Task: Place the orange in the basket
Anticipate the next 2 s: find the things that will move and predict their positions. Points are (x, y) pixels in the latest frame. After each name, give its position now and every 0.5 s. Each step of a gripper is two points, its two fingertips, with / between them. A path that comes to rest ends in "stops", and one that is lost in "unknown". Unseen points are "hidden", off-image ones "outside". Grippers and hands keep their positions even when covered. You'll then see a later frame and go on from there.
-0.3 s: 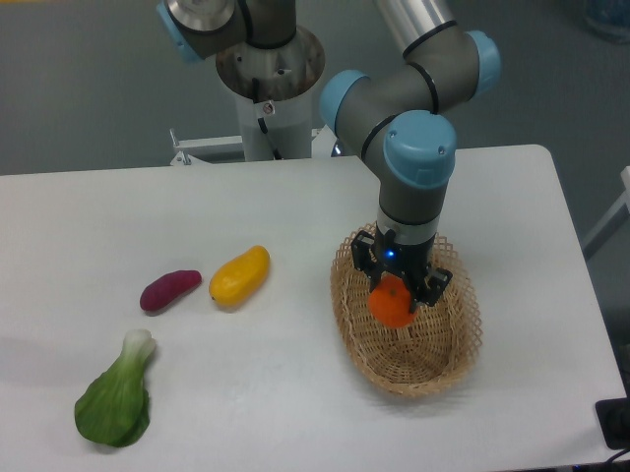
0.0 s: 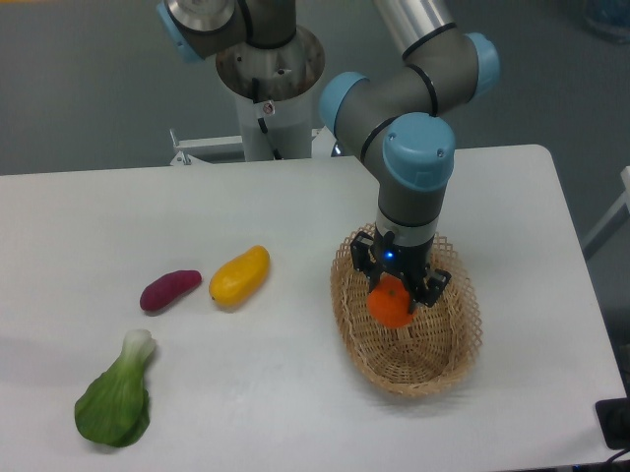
orange: (392, 302) (398, 298) (403, 295) stops
gripper: (410, 308)/(376, 290) (409, 305)/(375, 287) (421, 301)/(392, 280) (420, 300)/(390, 279) (430, 302)/(387, 272)

